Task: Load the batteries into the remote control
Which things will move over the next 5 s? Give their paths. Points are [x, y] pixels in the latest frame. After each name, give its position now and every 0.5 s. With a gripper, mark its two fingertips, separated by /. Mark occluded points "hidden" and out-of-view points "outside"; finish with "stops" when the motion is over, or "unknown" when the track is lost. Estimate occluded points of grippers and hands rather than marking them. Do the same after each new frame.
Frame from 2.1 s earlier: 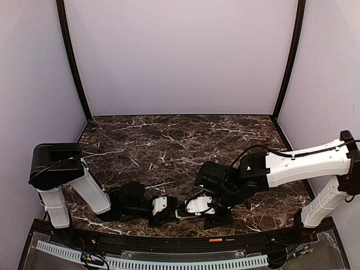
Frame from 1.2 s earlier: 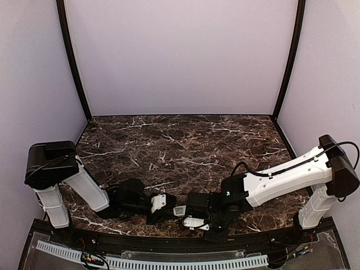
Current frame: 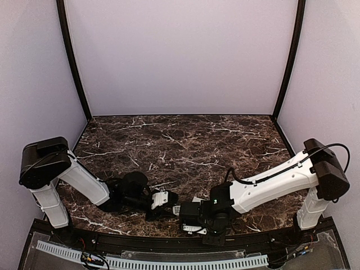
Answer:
white remote control: [193, 210] [192, 210] [190, 210] [189, 210] [185, 208] stops
orange battery: hidden [196, 198] [198, 203] [199, 203] [195, 206] [194, 207] stops
robot's left gripper: [175, 208]/[175, 215] [174, 207]/[173, 215] [172, 207]/[171, 214] [171, 206]/[169, 213] [167, 204]/[165, 211] stops
robot's right gripper: [212, 237]/[212, 237] [191, 200]/[191, 200] [192, 205]/[192, 205] [193, 205]/[193, 205] [191, 208]/[191, 207] [190, 209]/[190, 208] [191, 210]/[191, 207] [190, 207]/[190, 203] [185, 199]/[185, 199] [183, 205]/[183, 205] [186, 207]/[186, 207]

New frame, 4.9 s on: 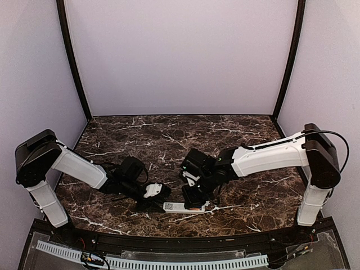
robot's right gripper: [185, 207]/[185, 207] [187, 208]/[187, 208] [188, 209]/[188, 209] [189, 208]/[189, 208] [188, 205]/[188, 205] [202, 203]/[202, 203] [201, 207]/[201, 207] [201, 203]/[202, 202] [199, 206]/[199, 206] [200, 208]/[200, 208] [200, 210]/[200, 210]

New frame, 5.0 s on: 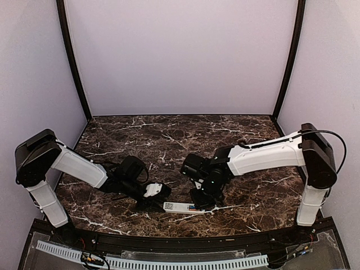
robot's left gripper: [166, 204]/[164, 211] [166, 204]/[164, 211] [166, 204]/[164, 211] [166, 204]/[164, 211] [171, 191]/[169, 207] [200, 199]/[199, 207] [203, 205]/[203, 210] [202, 208]/[201, 212] [201, 208]/[201, 211] [200, 207]/[200, 207] [178, 195]/[178, 211]
robot's right gripper: [200, 210]/[200, 210] [197, 205]/[197, 204] [196, 204]/[196, 204] [196, 198]/[202, 196] [198, 199]/[205, 199] [210, 194]/[216, 195] [211, 198]/[216, 198] [209, 199]/[214, 199] [209, 199]/[214, 199] [208, 200]/[213, 200] [203, 206]/[208, 207]

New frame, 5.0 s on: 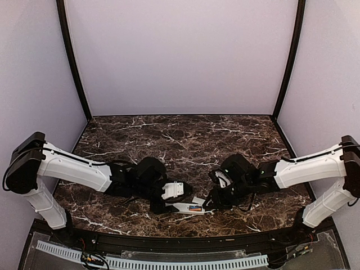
robot's left gripper: [178, 195]/[178, 211] [172, 193]/[171, 209] [172, 204]/[172, 212] [172, 207]/[173, 214] [173, 207]/[173, 214] [173, 207]/[173, 214] [173, 207]/[173, 214] [172, 206]/[173, 213] [172, 204]/[172, 212] [170, 195]/[171, 213] [150, 159]/[160, 180]
robot's right gripper: [203, 206]/[208, 207] [198, 206]/[203, 206] [201, 207]/[206, 207] [202, 203]/[207, 204] [198, 203]/[203, 203] [196, 205]/[201, 205] [193, 207]/[198, 206] [197, 208]/[202, 207] [196, 193]/[201, 184] [205, 205]/[203, 194] [204, 207]/[202, 198]

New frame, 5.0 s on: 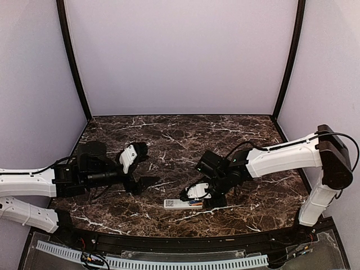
orange battery: [196, 204] [196, 203] [195, 203] [191, 197] [187, 191] [186, 190] [186, 191] [186, 191] [183, 194] [183, 199] [186, 200]
robot's left gripper: [150, 158]/[160, 178] [147, 154]/[158, 174] [147, 155]/[158, 174] [147, 155]/[158, 175] [159, 169]/[163, 186] [179, 185]/[177, 201] [184, 188]/[184, 193] [184, 191]/[183, 192] [181, 197]/[181, 198] [181, 204]/[181, 205] [186, 202]/[186, 203]
robot's right gripper: [204, 207]/[202, 199] [203, 205]/[202, 199] [202, 204]/[201, 201] [202, 203]/[202, 202] [194, 192]/[194, 191] [190, 194]/[189, 193] [190, 195]/[190, 194] [190, 194]/[189, 192] [203, 165]/[208, 161] [205, 186]/[211, 185] [200, 186]/[205, 186]

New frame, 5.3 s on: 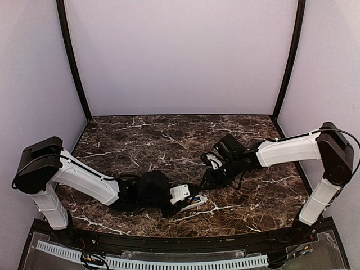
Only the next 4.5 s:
orange battery: [188, 200] [190, 201] [191, 203] [192, 203] stops
robot's left gripper: [189, 201]/[190, 203] [190, 202]/[190, 203] [190, 202]/[190, 203] [194, 203]/[194, 204] [194, 199]/[195, 205] [194, 200]/[195, 209] [192, 199]/[194, 211] [174, 197]/[179, 215] [166, 205]/[172, 222] [171, 209]/[175, 219]
robot's right gripper: [200, 188]/[204, 188] [199, 191]/[203, 191] [200, 194]/[203, 194] [199, 198]/[202, 198] [198, 199]/[201, 199] [198, 198]/[202, 198] [198, 196]/[202, 197] [194, 194]/[199, 194] [188, 199]/[197, 195] [189, 200]/[202, 195]

